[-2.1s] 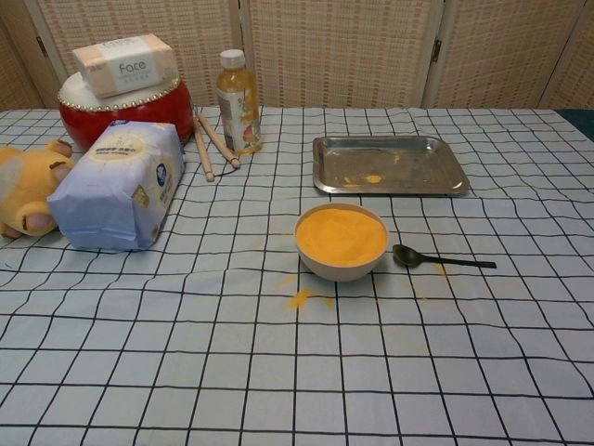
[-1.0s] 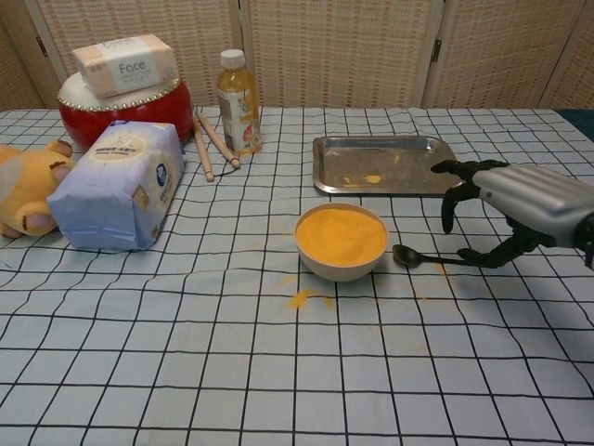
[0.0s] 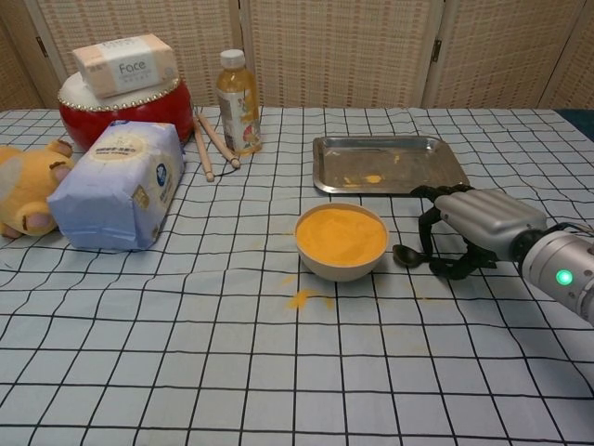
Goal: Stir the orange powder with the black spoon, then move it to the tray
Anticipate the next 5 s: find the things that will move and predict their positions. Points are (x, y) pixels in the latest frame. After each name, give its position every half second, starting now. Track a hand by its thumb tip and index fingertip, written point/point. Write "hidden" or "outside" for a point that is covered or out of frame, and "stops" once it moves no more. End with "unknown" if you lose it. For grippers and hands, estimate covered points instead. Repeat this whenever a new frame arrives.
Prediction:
black spoon: (438, 260) (442, 259) (449, 230) (394, 208) (358, 215) (353, 220) stops
right robot hand: (431, 266)/(428, 257) (432, 265)/(430, 259) (436, 236)/(437, 230) (384, 214)/(384, 207) (361, 216)/(356, 203) (382, 209)/(372, 193) (402, 201)/(397, 191) (399, 204)/(397, 198) (398, 206)/(396, 200) stops

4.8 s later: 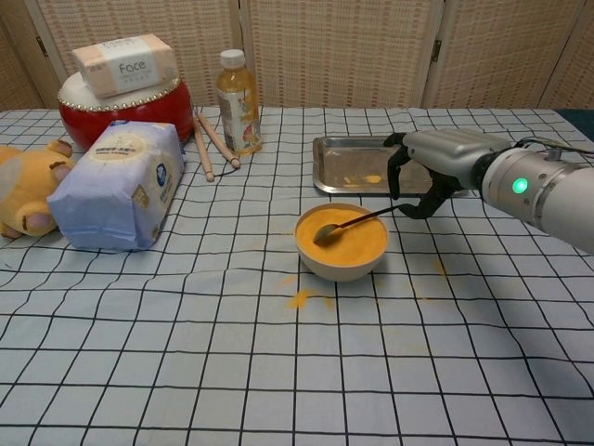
black spoon: (355, 221) (355, 221) (354, 219) (351, 208) (350, 202) (356, 211) (368, 220) (361, 213) (364, 221) (372, 217) (374, 229)
right robot hand: (399, 207)/(394, 199) (396, 211)/(394, 205) (394, 211)/(394, 205) (394, 200)/(394, 194) (394, 193)/(394, 187) (400, 201)/(399, 195) (415, 206)/(412, 201) (407, 199)/(404, 193) (412, 210)/(409, 204) (421, 202)/(418, 197) (422, 215)/(418, 210)

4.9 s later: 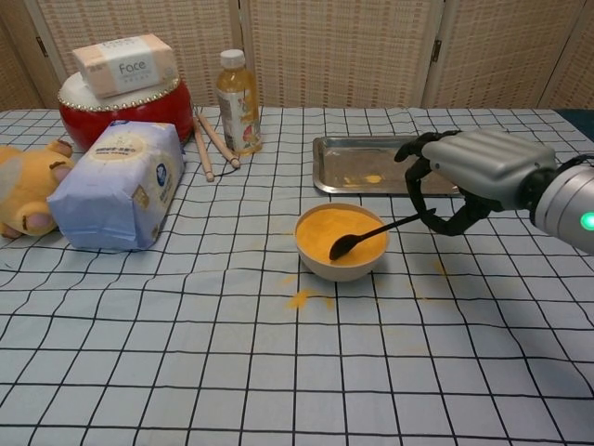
black spoon: (377, 231) (364, 218) (370, 216) (371, 219) (368, 213) (362, 207) (364, 223) (377, 202) (394, 157) (389, 164) (382, 176)
right robot hand: (425, 216)/(421, 211) (408, 210)/(406, 204) (420, 203)/(416, 197) (417, 209)/(414, 203) (414, 204)/(411, 199) (409, 199)/(406, 194) (409, 216)/(405, 211) (426, 190)/(422, 184) (442, 152)/(439, 145) (433, 154)/(427, 143) (425, 153)/(415, 122)

